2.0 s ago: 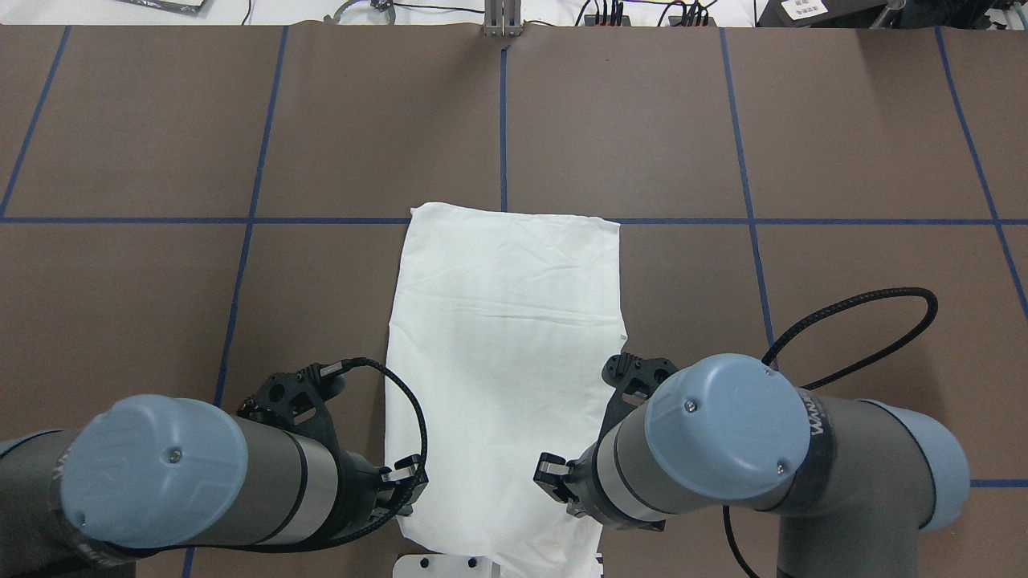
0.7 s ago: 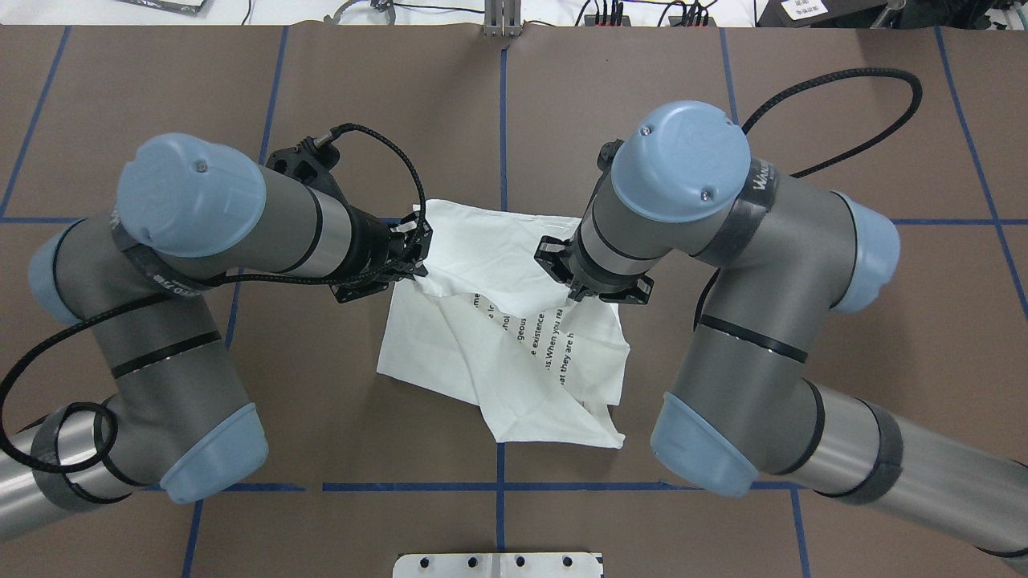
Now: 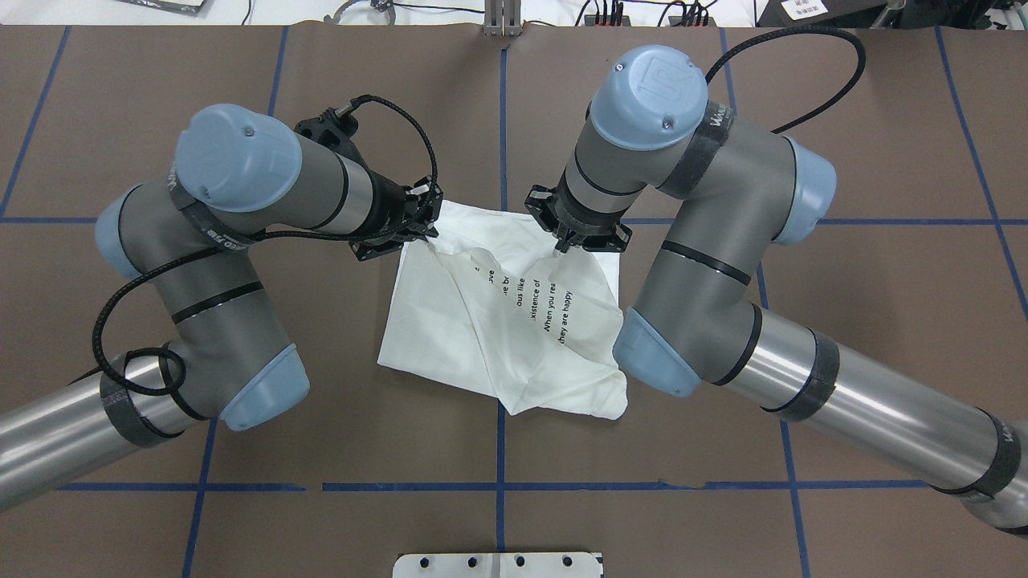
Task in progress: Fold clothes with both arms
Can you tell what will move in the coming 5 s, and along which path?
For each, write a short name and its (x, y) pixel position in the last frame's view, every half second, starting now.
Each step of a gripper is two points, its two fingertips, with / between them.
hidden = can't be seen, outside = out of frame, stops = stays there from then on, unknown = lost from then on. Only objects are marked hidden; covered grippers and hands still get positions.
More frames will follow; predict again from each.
white T-shirt: (504, 310) (496, 293) (495, 281) stops
robot's left gripper: (428, 233)/(430, 231) (423, 204)/(425, 202) (425, 182)/(428, 180) (393, 182)/(435, 144) (353, 191)/(404, 153) (268, 220)/(326, 192) (248, 228)/(308, 202) stops
robot's right gripper: (562, 246)/(562, 246) (564, 227)/(565, 228) (556, 214)/(563, 218) (543, 190)/(592, 215) (504, 243)/(567, 263) (458, 331)/(522, 323) (461, 351)/(512, 324) (471, 360)/(509, 332) (472, 368)/(505, 342) (475, 366)/(501, 346) (487, 356)/(490, 354)

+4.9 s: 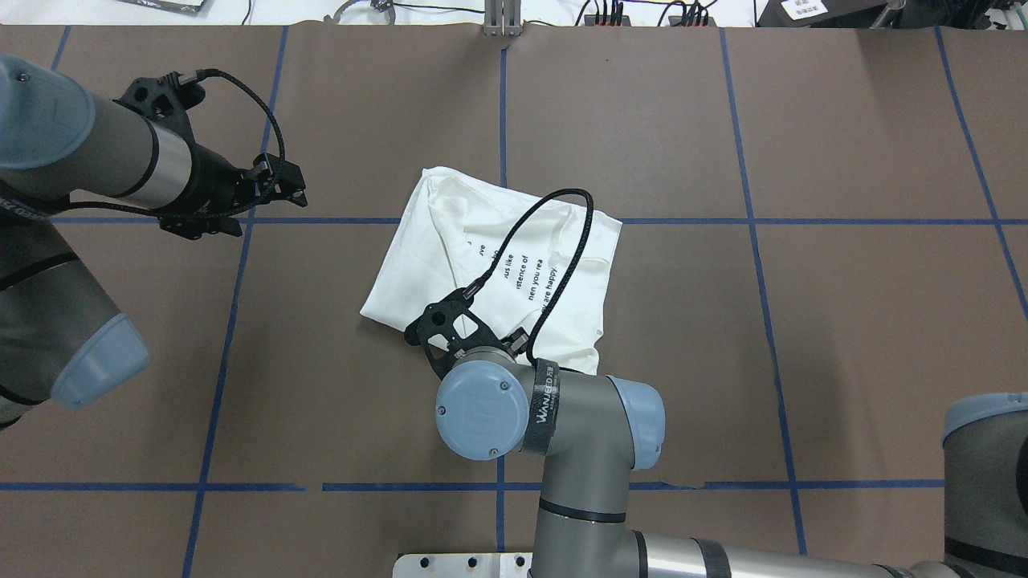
white T-shirt: (495, 281) (495, 281) (495, 281) (495, 281) (495, 281) (495, 281) (500, 276) (510, 268) stops
robot's left gripper: (241, 226)/(301, 200) (236, 219)/(296, 193) (232, 215)/(292, 190) (233, 214)/(293, 189) (235, 214)/(294, 188) (239, 209)/(298, 183) (253, 199)/(313, 172) (261, 194)/(321, 167) (264, 192)/(325, 165) (229, 174)/(293, 157) (56, 144)/(126, 148)
robot's right gripper: (484, 358)/(492, 353) (480, 357)/(492, 348) (466, 367)/(496, 344) (468, 363)/(489, 347) (481, 349)/(481, 348) (504, 293)/(504, 293) (567, 227)/(568, 227) (612, 201)/(614, 200) (614, 203)/(647, 178) (710, 161)/(759, 127) (892, 138)/(946, 108)

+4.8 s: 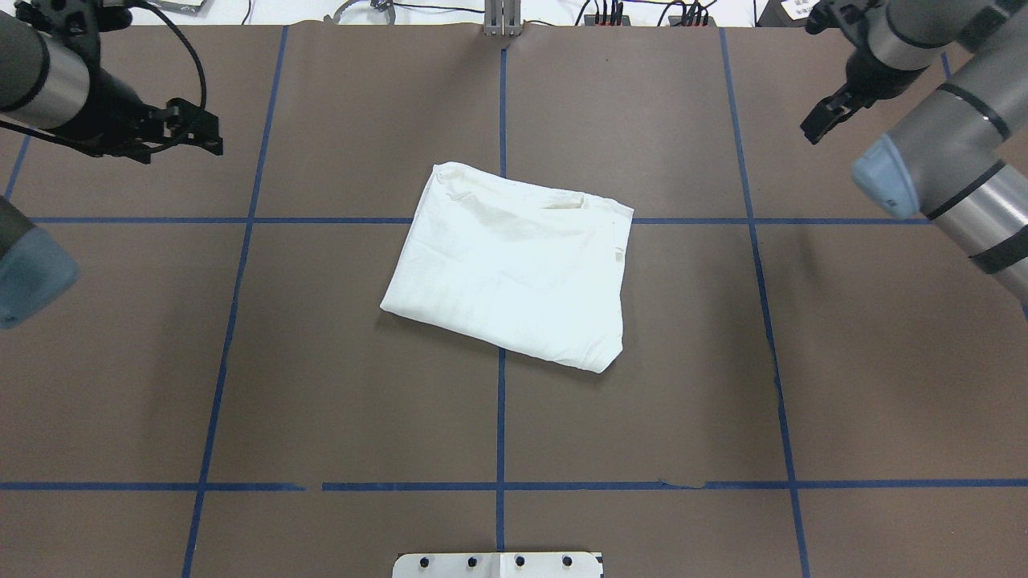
robot's left gripper: (154, 156)/(220, 148) outside/(21, 174) outside outside outside outside outside outside stops
robot's right gripper: (811, 140)/(861, 107) (950, 147)/(1008, 124) (999, 172)/outside (1026, 213)/outside outside outside outside stops

